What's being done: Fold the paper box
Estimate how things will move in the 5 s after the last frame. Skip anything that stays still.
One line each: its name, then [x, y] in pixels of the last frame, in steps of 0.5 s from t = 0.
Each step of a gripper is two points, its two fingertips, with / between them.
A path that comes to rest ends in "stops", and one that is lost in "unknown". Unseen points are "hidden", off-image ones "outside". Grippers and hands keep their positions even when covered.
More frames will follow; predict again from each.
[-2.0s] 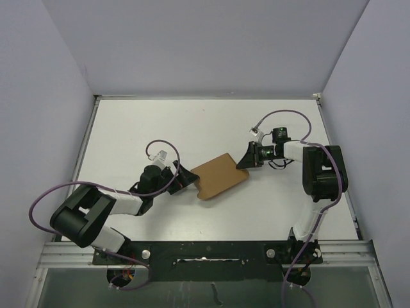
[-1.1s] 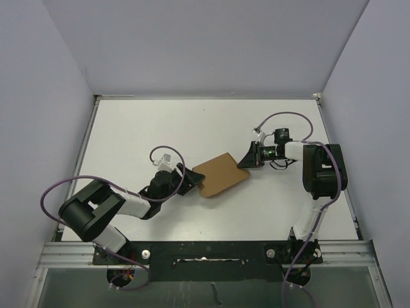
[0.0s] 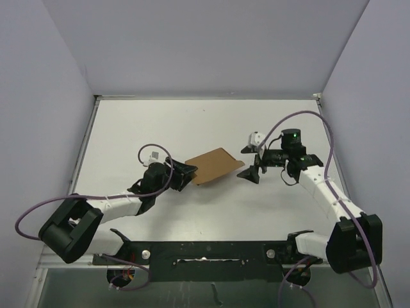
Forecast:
brown cardboard box: [214, 167] [211, 166] [211, 166] [212, 164] [213, 162] [220, 154] [222, 160] [221, 169] [222, 171] [220, 171] [216, 173]
robot's left gripper: [192, 176]/[196, 168] [191, 176]/[195, 166] [193, 175]/[197, 165] [193, 175]/[197, 164] [188, 173]/[193, 153] [175, 177]/[188, 169] [178, 178]/[193, 174] [188, 165]/[204, 160] [189, 166]/[205, 162] [199, 166]/[211, 163] [198, 168]/[207, 166]
robot's right gripper: [237, 173]/[241, 151] [225, 183]/[223, 159] [219, 180]/[217, 161] [219, 171]/[218, 160] [221, 170]/[222, 159] [228, 146]/[232, 139] [220, 160]/[222, 164] [221, 167]/[228, 173] [240, 161]/[246, 160] [230, 172]/[231, 172] [221, 176]/[222, 176]

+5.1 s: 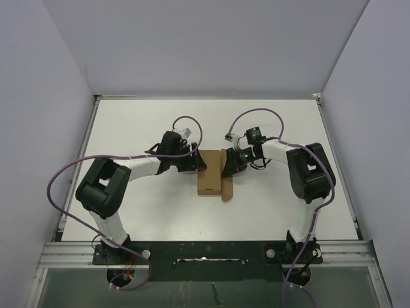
robot's left gripper: [195, 168]/[205, 166] [184, 167]/[200, 167] [189, 174]/[203, 173] [191, 173]/[205, 172] [192, 174]/[204, 173] stops
robot's right gripper: [223, 175]/[224, 175] [235, 192]/[233, 173] [231, 203]/[224, 187] [227, 200]/[223, 193] [226, 198]/[224, 193] [227, 194]/[227, 192] [226, 191]/[226, 190] stops

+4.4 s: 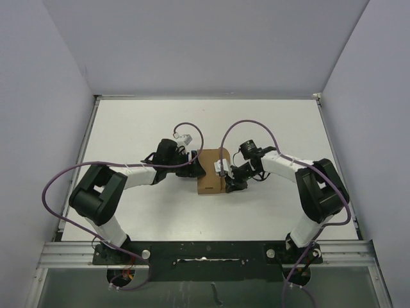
robot's right gripper: [226, 191]/[226, 190] [225, 192]/[224, 191] [221, 193]/[221, 191] [220, 191]/[220, 190] [223, 192]/[223, 188] [226, 188]/[226, 184] [224, 191]/[224, 187] [223, 191]/[223, 190] [222, 192]/[222, 191] [223, 189]/[223, 183] [237, 158]/[238, 158]

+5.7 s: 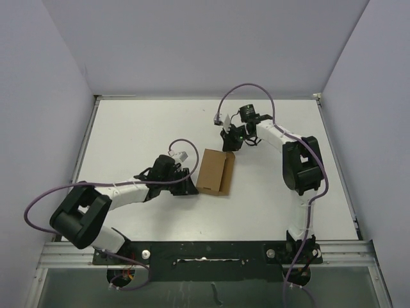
robot's left gripper: [193, 192]/[198, 192] [190, 183]/[195, 183] [195, 158]/[201, 157] [192, 151]/[198, 150] [187, 164]/[195, 168] [184, 177]/[198, 172] [190, 175]/[202, 164] [192, 175]/[200, 167] [194, 173]/[201, 166] stops
robot's right gripper: [224, 150]/[224, 149] [235, 162]/[236, 161] [236, 192]/[236, 191] [232, 195]/[231, 194] [229, 188]/[226, 174] [230, 206]/[221, 191] [228, 211]/[219, 198] [225, 215]/[215, 204] [223, 214]/[214, 205] [220, 210]/[214, 202] [219, 208]/[214, 201]

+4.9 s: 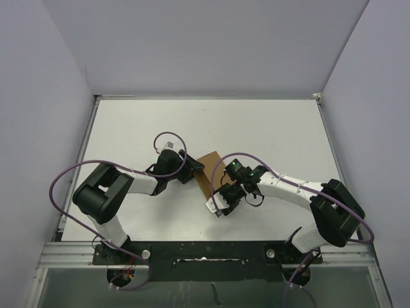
robot's left gripper: [196, 173]/[203, 166] [197, 172]/[203, 166] [197, 172]/[202, 166] [198, 171]/[204, 165] [198, 171]/[204, 165] [199, 171]/[204, 165] [199, 171]/[204, 165] [199, 170]/[204, 165] [197, 172]/[204, 165] [192, 174]/[202, 165] [187, 177]/[198, 171]
robot's right gripper: [220, 208]/[215, 201] [217, 208]/[213, 203] [215, 204]/[214, 202] [213, 200]/[213, 199] [212, 198]/[211, 197] [209, 200]/[209, 199] [209, 200]/[208, 199] [207, 200]/[206, 199] [213, 195]/[207, 185] [232, 183]/[232, 170] [229, 180]/[232, 173]

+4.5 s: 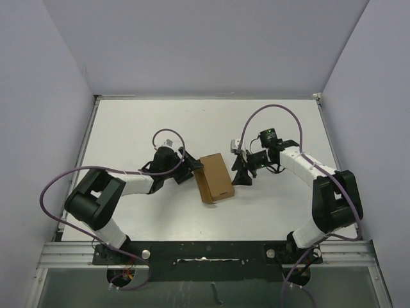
brown cardboard box: [215, 178] [214, 177] [214, 176] [212, 174] [209, 173] stops
robot's left gripper: [192, 174]/[202, 165] [187, 177]/[197, 171] [183, 183]/[194, 178] [183, 183]/[196, 175] [185, 176]/[197, 166] [188, 173]/[196, 165] [189, 171]/[194, 166] stops
robot's right gripper: [232, 183]/[232, 170] [229, 180]/[232, 173] [227, 175]/[228, 172] [223, 167]/[224, 164] [218, 165]/[217, 161] [225, 176]/[222, 164] [219, 202]/[211, 190] [217, 199]/[213, 194] [215, 199]/[214, 198] [210, 198]/[209, 197] [209, 198]/[208, 197]

